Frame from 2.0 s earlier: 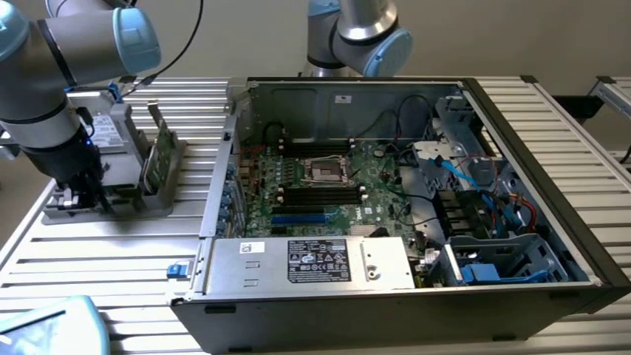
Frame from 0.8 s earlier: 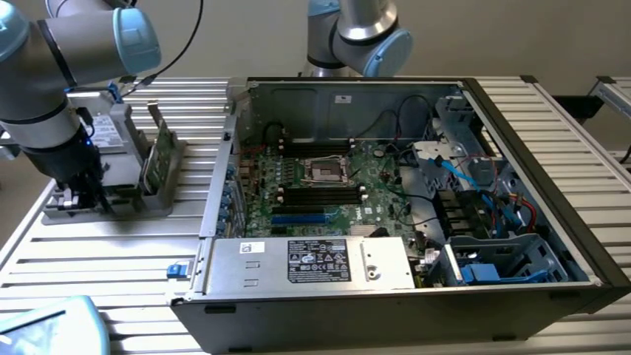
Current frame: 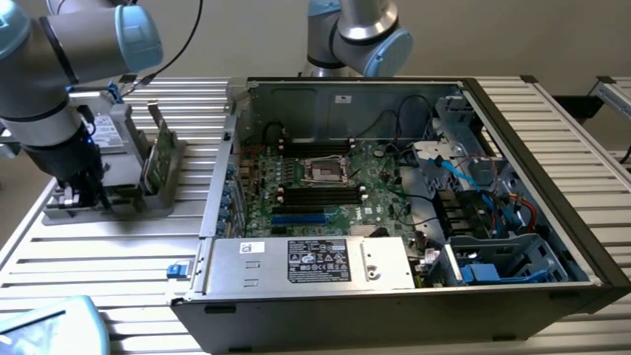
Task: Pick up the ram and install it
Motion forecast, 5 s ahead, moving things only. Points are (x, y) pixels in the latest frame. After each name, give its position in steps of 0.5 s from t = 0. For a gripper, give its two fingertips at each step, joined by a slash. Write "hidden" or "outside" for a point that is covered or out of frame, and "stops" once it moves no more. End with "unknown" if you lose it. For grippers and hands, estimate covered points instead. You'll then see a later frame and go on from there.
green RAM stick: (94, 206) (93, 205) (93, 204) (93, 202) (92, 201) (90, 198) (88, 197) (84, 191) (80, 185) (75, 178) (71, 172)
gripper: (100, 205)/(99, 206) (100, 204)/(100, 206) (100, 203)/(100, 205) (99, 202)/(99, 204) (98, 200)/(97, 202) (97, 198)/(96, 200) (95, 197)/(95, 198) (92, 193)/(92, 195) (90, 189)/(89, 191) (85, 182)/(84, 184) (82, 172)/(82, 174)

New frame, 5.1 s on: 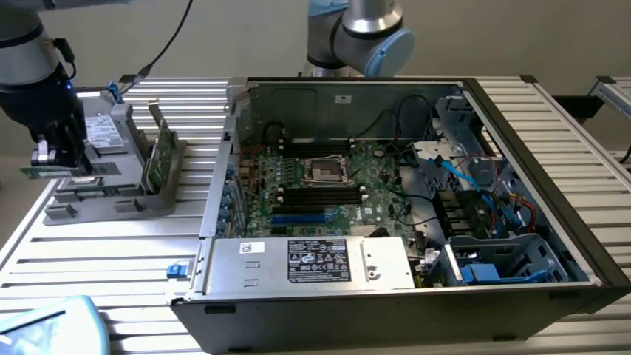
green RAM stick: (70, 171) (72, 159) (78, 148) (85, 136) (93, 124) (103, 110) (112, 96) (125, 85) (140, 78) (163, 78) (182, 78)
gripper: (83, 170)/(82, 172) (86, 159)/(86, 161) (93, 148)/(92, 150) (100, 136)/(100, 138) (109, 124)/(108, 126) (118, 111)/(118, 113) (130, 97)/(129, 99) (142, 83)/(142, 85) (159, 78)/(159, 80) (178, 78)/(178, 80) (197, 78)/(197, 80)

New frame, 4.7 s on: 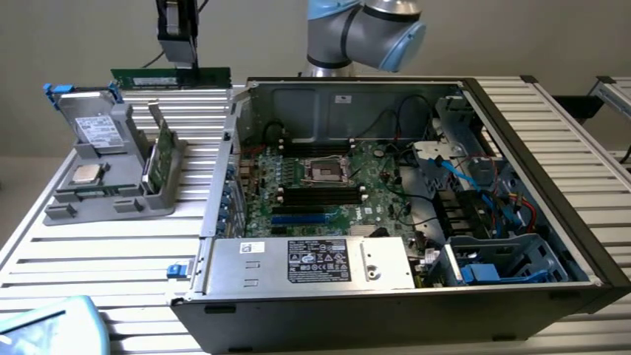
green RAM stick: (172, 78) (189, 79) (207, 79) (227, 81) (246, 82) (260, 86) (272, 90) (282, 94) (290, 97) (299, 101) (307, 104)
gripper: (186, 78)/(186, 80) (205, 79)/(205, 81) (224, 79)/(224, 81) (242, 80)/(243, 82) (261, 83)/(261, 84) (276, 86)/(276, 88) (283, 90)/(283, 92) (295, 94)/(295, 96) (312, 97)/(313, 99) (319, 101)/(319, 102) (320, 104)/(321, 106)

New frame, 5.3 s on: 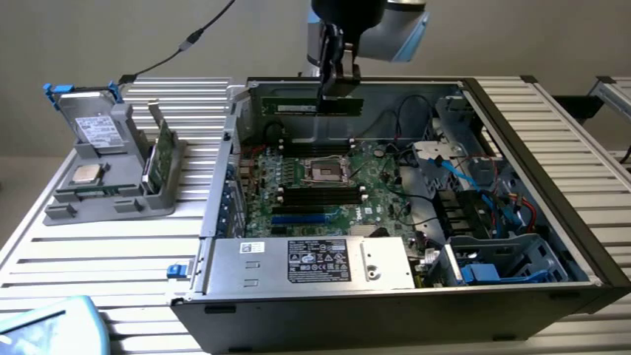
green RAM stick: (313, 106) (323, 111) (332, 115) (337, 120) (339, 125) (339, 131) (337, 136) (335, 140) (330, 146) (327, 151) (324, 156)
gripper: (324, 107)/(325, 109) (336, 110)/(336, 112) (344, 114)/(345, 116) (349, 120)/(350, 122) (349, 125)/(349, 127) (349, 131)/(349, 133) (348, 136)/(349, 138) (347, 140)/(347, 142) (341, 145)/(341, 147) (337, 150)/(337, 152) (336, 155)/(336, 157)

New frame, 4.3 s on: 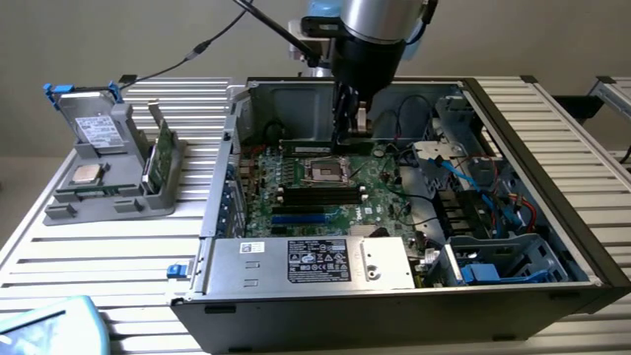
green RAM stick: (327, 149) (325, 154) (325, 158) (325, 162) (325, 165) (325, 167) (325, 170) (325, 173) (325, 176) (325, 179) (325, 182)
gripper: (338, 148)/(338, 150) (336, 153)/(337, 155) (336, 158)/(336, 160) (335, 162)/(336, 164) (335, 165)/(335, 167) (335, 167)/(335, 168) (336, 169)/(337, 171) (337, 172)/(337, 174) (336, 176)/(337, 177) (336, 179)/(336, 181) (336, 183)/(336, 184)

